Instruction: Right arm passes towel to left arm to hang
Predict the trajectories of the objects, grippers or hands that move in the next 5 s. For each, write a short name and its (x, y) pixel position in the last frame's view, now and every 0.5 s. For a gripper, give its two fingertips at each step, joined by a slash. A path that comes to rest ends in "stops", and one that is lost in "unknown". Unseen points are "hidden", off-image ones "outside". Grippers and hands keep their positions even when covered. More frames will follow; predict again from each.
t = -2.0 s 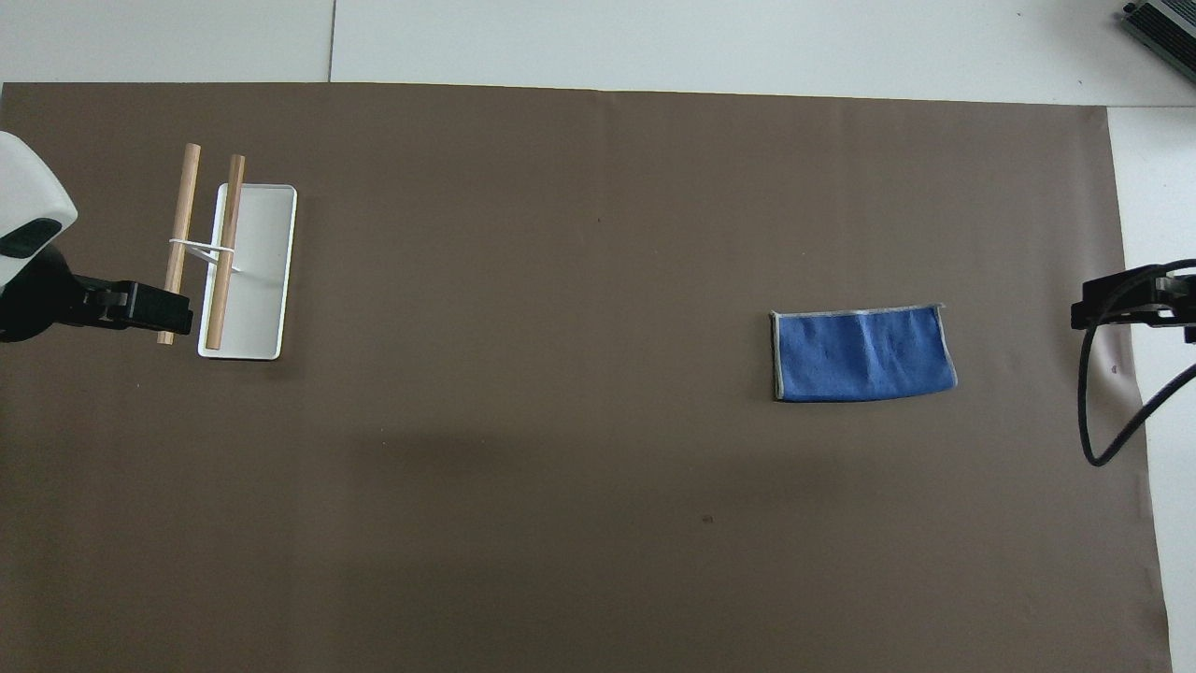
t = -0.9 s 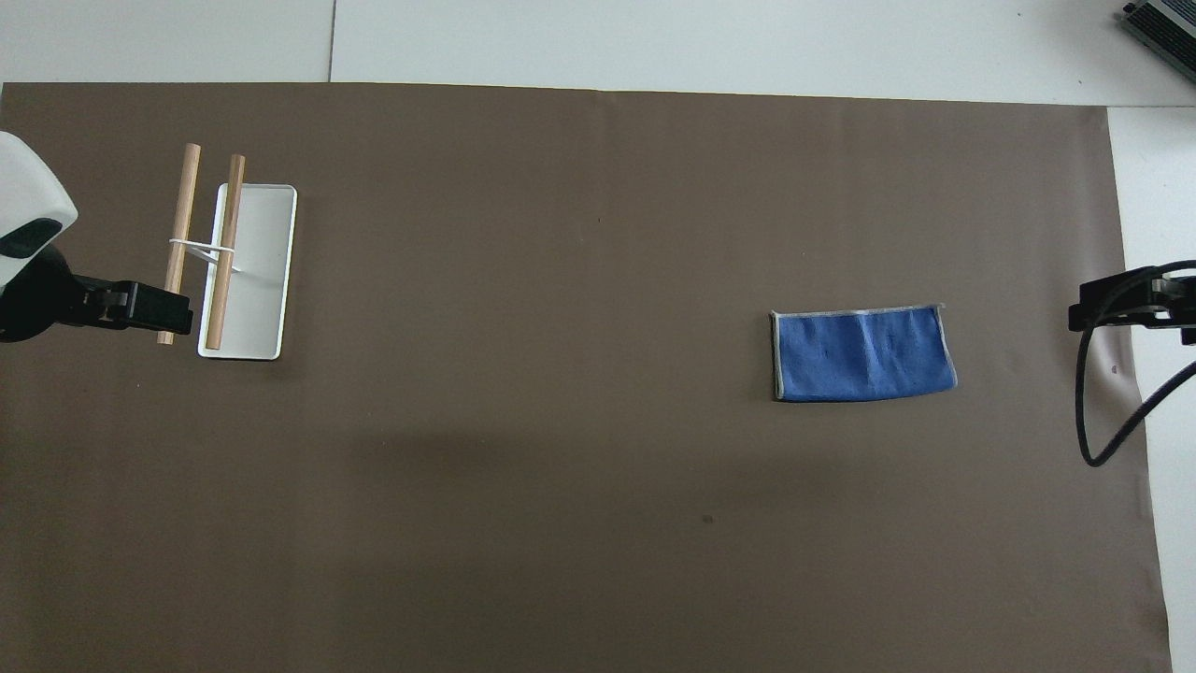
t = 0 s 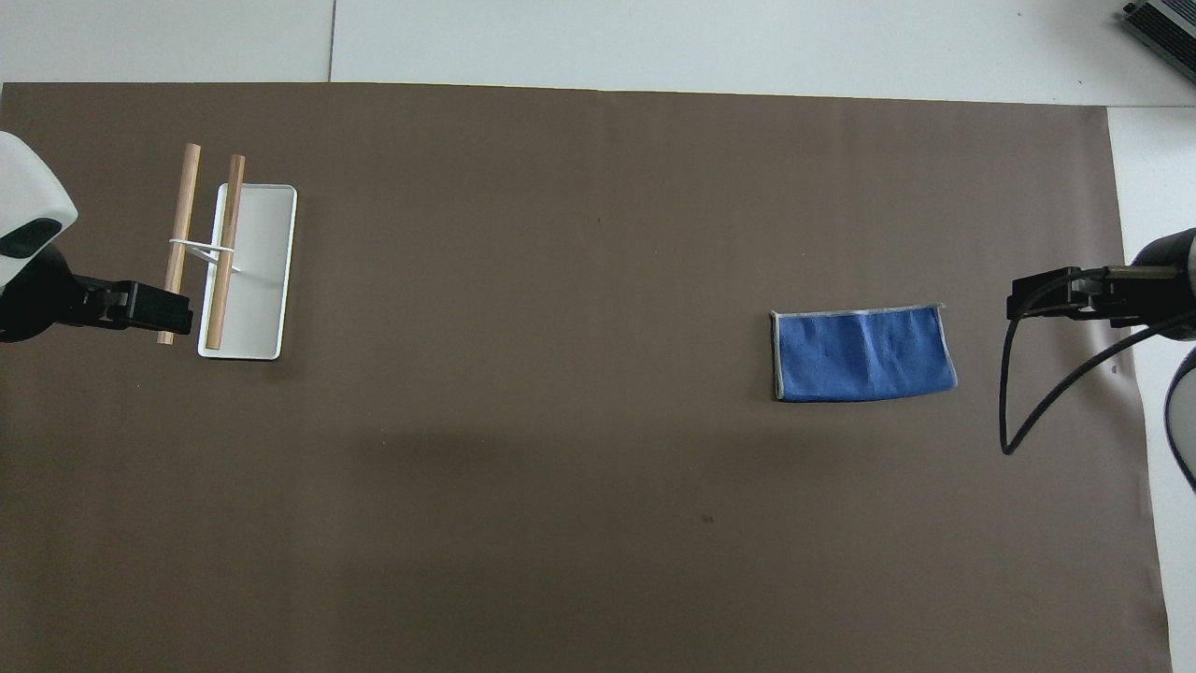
blue towel: (863, 353) (863, 353) (863, 353) (863, 353) (863, 352) (855, 346) (829, 317) (792, 282) (708, 244) (588, 234) (538, 238)
robot's left gripper: (181, 321)/(80, 314) (181, 321)/(80, 314) (181, 321)/(80, 314) (181, 321)/(80, 314) (181, 321)/(80, 314) (181, 321)/(80, 314) (181, 321)/(80, 314) (181, 321)/(80, 314) (175, 320)/(75, 314) (320, 257)/(235, 291) (431, 197)/(392, 281)
robot's right gripper: (1107, 315)/(1011, 308) (963, 319)/(889, 317) (910, 326)/(845, 325) (897, 328)/(835, 328) (890, 337)/(832, 336) (864, 333)/(855, 333) (846, 300)/(843, 300) (779, 246)/(776, 245) (694, 211)/(693, 209) (599, 212)/(598, 208) (560, 219)/(560, 215)

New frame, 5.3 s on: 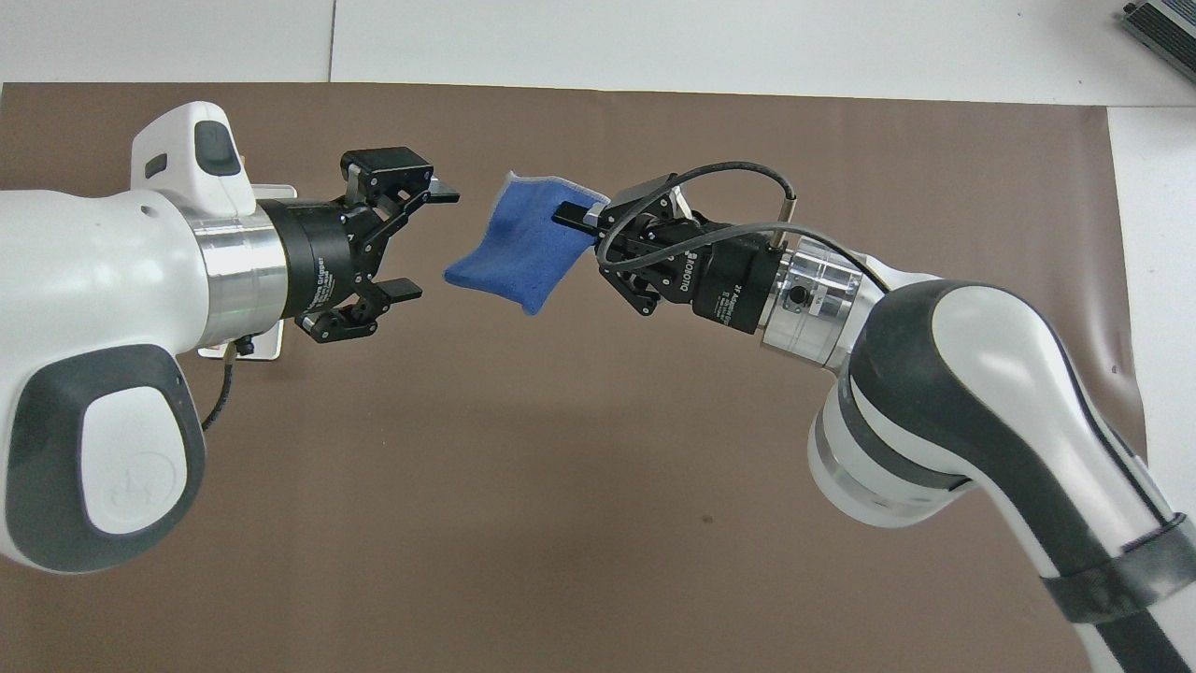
blue towel: (529, 241) (538, 243) (536, 243) (538, 242) (538, 244) (533, 256) (383, 224) (266, 211) (224, 232) (199, 255) (197, 258)
robot's left gripper: (476, 184)/(455, 280) (488, 175)/(486, 274) (489, 201)/(486, 294) (502, 221)/(501, 255) (493, 230)/(493, 232) (441, 198)/(442, 201) (325, 163)/(325, 165) (200, 156)/(201, 158) (131, 195)/(132, 196) (91, 239)/(92, 240) (77, 250)/(101, 272)
robot's right gripper: (560, 220)/(560, 217) (562, 220)/(562, 216) (563, 220)/(563, 216) (563, 220)/(564, 216) (564, 226)/(564, 211) (633, 265)/(600, 212) (824, 252)/(762, 230) (919, 271)/(841, 258) (997, 276)/(909, 260) (1122, 293)/(1022, 277) (1164, 340)/(1062, 327)

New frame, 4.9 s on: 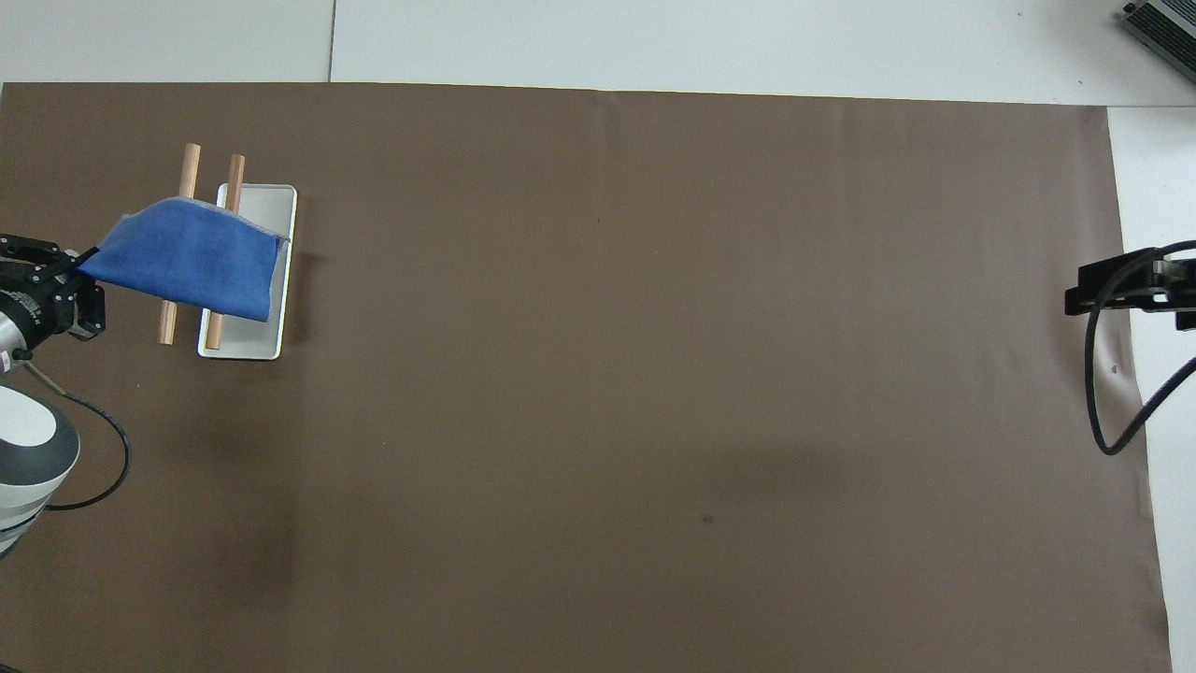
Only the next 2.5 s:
robot's left gripper: (80, 251)/(98, 268) (6, 218)/(78, 278) (28, 163)/(81, 240) (198, 157)/(187, 223) (242, 118)/(187, 160) (194, 159)/(89, 165)

